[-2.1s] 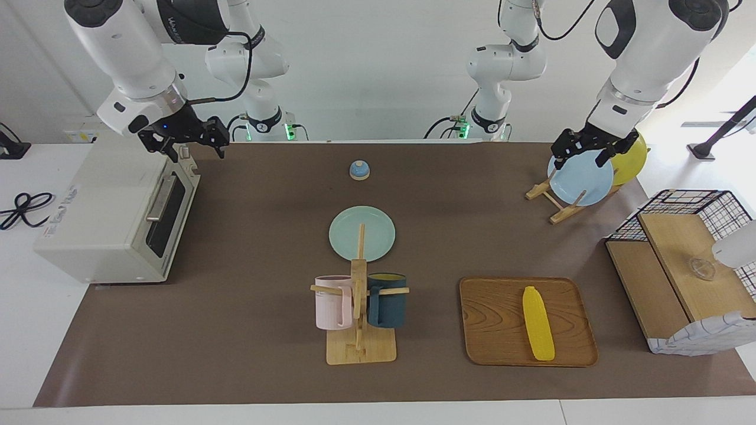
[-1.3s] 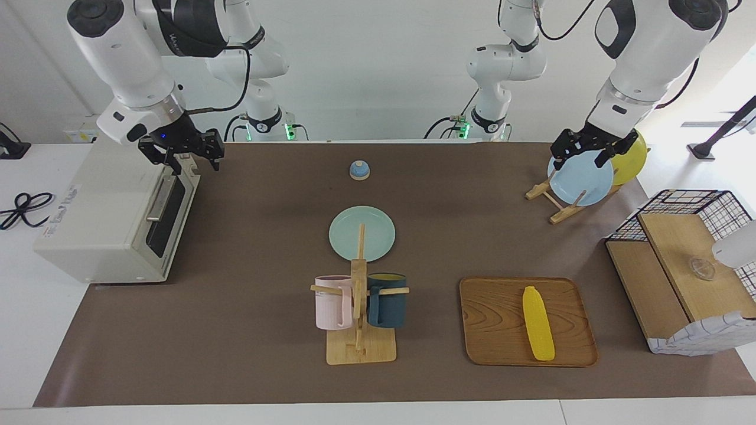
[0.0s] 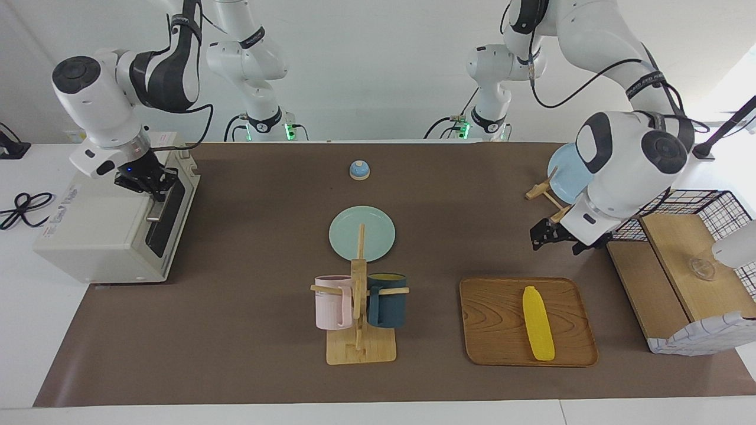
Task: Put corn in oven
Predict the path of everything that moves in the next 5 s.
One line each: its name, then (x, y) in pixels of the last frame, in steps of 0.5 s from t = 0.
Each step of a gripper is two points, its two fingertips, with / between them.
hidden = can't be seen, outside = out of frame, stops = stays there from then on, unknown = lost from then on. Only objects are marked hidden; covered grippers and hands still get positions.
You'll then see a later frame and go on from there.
yellow corn cob: (539, 323) (539, 323) (539, 323) (538, 323) (533, 307) (500, 257) (439, 219) (387, 219) (370, 228) (366, 232) (365, 234)
oven door with glass window: (172, 217) (173, 217) (180, 220) (195, 226) (205, 231) stops
robot's left gripper: (538, 248)/(576, 251) (527, 304)/(563, 309) (521, 322)/(556, 327) (528, 327)/(549, 330) (525, 315)/(545, 317) (488, 253)/(509, 255) (400, 217)/(420, 219) (365, 220)/(383, 222) (356, 232)/(374, 234) (353, 230)/(378, 233) (409, 211)/(443, 214)
robot's right gripper: (159, 198)/(160, 198) (165, 199)/(166, 199) (198, 208)/(198, 208) (226, 228)/(226, 228) (238, 238)/(238, 238) (248, 238)/(249, 238) (244, 239)/(256, 238) (231, 236)/(265, 232) (238, 235)/(272, 231) (240, 236)/(275, 231) (267, 232)/(302, 227)

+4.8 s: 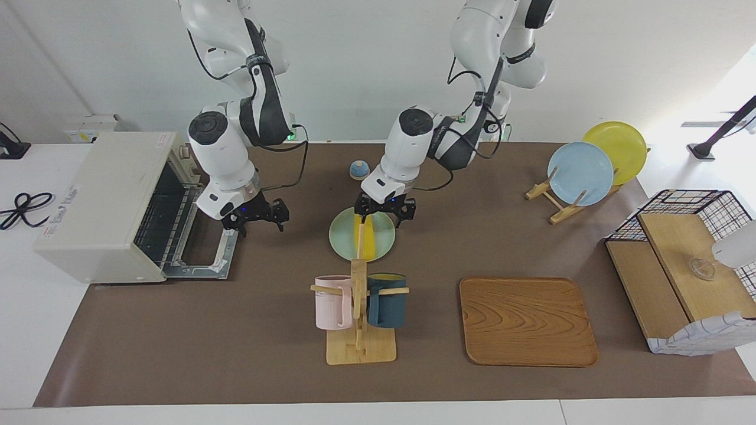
yellow corn cob: (365, 234) (365, 234) (365, 234) (365, 234) (365, 234) (349, 233) (281, 215) (224, 205) (189, 210) (168, 218) (157, 223)
light green plate: (361, 234) (361, 234) (361, 234) (361, 234) (361, 234) (350, 234) (290, 215) (237, 206) (201, 213) (180, 219) (169, 223)
robot's left gripper: (367, 224)/(398, 227) (463, 202)/(498, 203) (540, 186)/(577, 184) (539, 164)/(576, 163) (544, 172)/(582, 171) (545, 177)/(583, 176) (551, 169)/(590, 168) stops
robot's right gripper: (246, 235)/(280, 230) (320, 216)/(355, 212) (385, 233)/(418, 233) (391, 238)/(411, 238) (388, 235)/(399, 235) (383, 230)/(384, 230) (344, 216)/(345, 216) (276, 199)/(277, 199) (222, 214)/(223, 214) (205, 218)/(206, 218) (195, 219)/(202, 219)

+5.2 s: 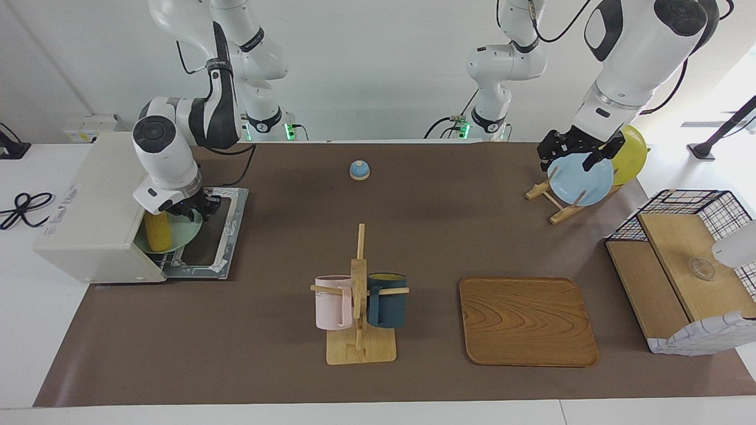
oven door with glass window: (207, 233) (207, 233) (207, 233) (207, 233) (207, 233) (207, 233) (201, 229) (188, 223) (172, 217) stops
robot's right gripper: (192, 219)/(205, 219) (215, 216)/(226, 216) (247, 220)/(248, 220) (252, 222)/(253, 222) (247, 223)/(247, 223) (243, 223)/(244, 223) (233, 219)/(234, 219) (187, 203)/(188, 203) (160, 191)/(160, 191) (180, 181)/(180, 181) (194, 180)/(216, 178)

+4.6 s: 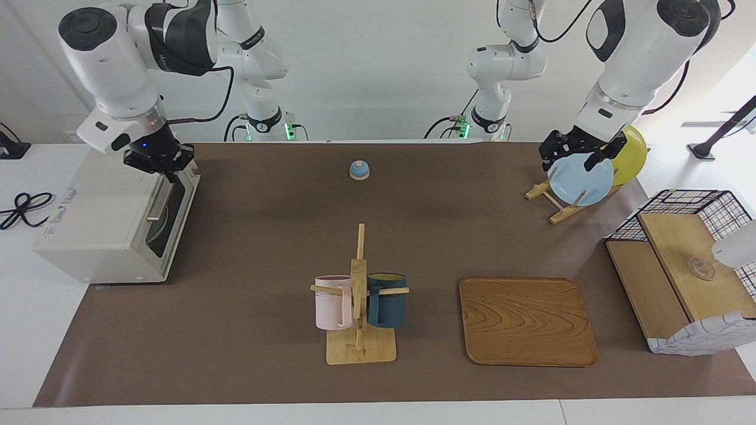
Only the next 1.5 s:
robot's right gripper: (195, 182)/(196, 182) (191, 179)/(220, 175) (180, 173)/(222, 168) (176, 171)/(218, 167)

